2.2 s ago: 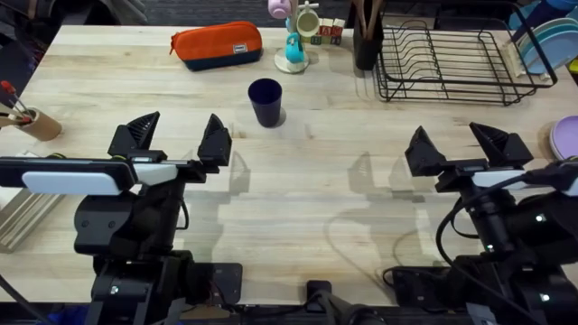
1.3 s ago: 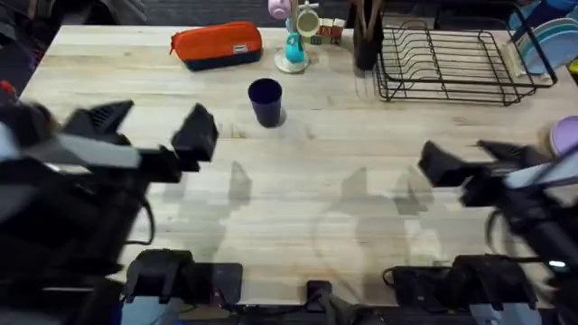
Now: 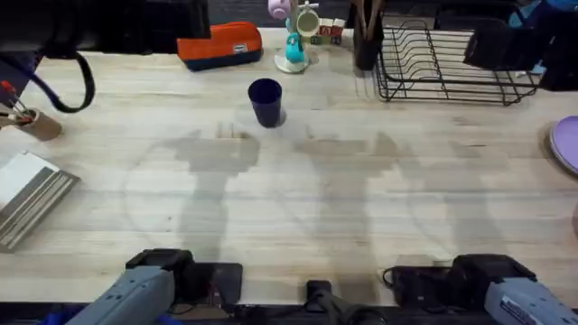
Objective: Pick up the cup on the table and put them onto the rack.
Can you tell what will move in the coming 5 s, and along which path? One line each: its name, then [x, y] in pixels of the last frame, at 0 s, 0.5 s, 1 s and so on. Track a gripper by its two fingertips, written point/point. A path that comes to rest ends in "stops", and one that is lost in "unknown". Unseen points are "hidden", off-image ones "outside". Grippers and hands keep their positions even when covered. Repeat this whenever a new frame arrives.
dark purple cup: [266, 102] [266, 102] [266, 102] [265, 102] [263, 100] [262, 99] [277, 95] [319, 79] [375, 37] [413, 27] [433, 30]
left gripper: [144, 26]/[203, 23] [184, 42]/[235, 40] [219, 56]/[263, 58] [233, 73]/[267, 77] [242, 82]/[262, 84] [250, 91]/[257, 90] [263, 88]/[270, 86] [302, 71]/[309, 69] [355, 30]/[363, 28] [393, 23]/[402, 21] [414, 27]/[422, 26]
right gripper: [473, 47]/[536, 53] [476, 42]/[538, 49] [476, 43]/[538, 49] [475, 44]/[537, 51] [475, 44]/[537, 51] [475, 44]/[537, 51] [475, 44]/[537, 51] [474, 47]/[536, 54] [471, 57]/[534, 64] [476, 78]/[541, 85] [480, 91]/[546, 99]

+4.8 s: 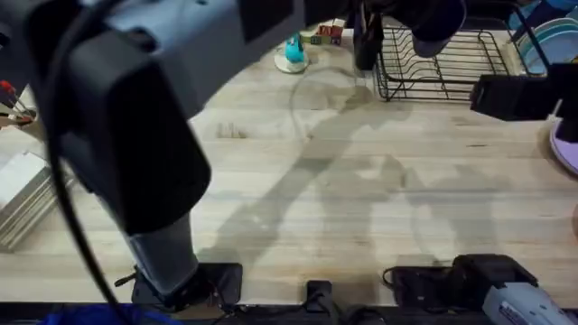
dark purple cup: [436, 22] [428, 42] [415, 50] [410, 55] [405, 61] [400, 67] stops
left gripper: [416, 19]/[424, 17] [410, 40]/[417, 39] [400, 50]/[407, 49] [397, 54]/[404, 54] [393, 59]/[401, 59] [390, 64]/[397, 64] [382, 59]/[407, 62] [379, 39]/[415, 46] [377, 13]/[418, 20] outside outside

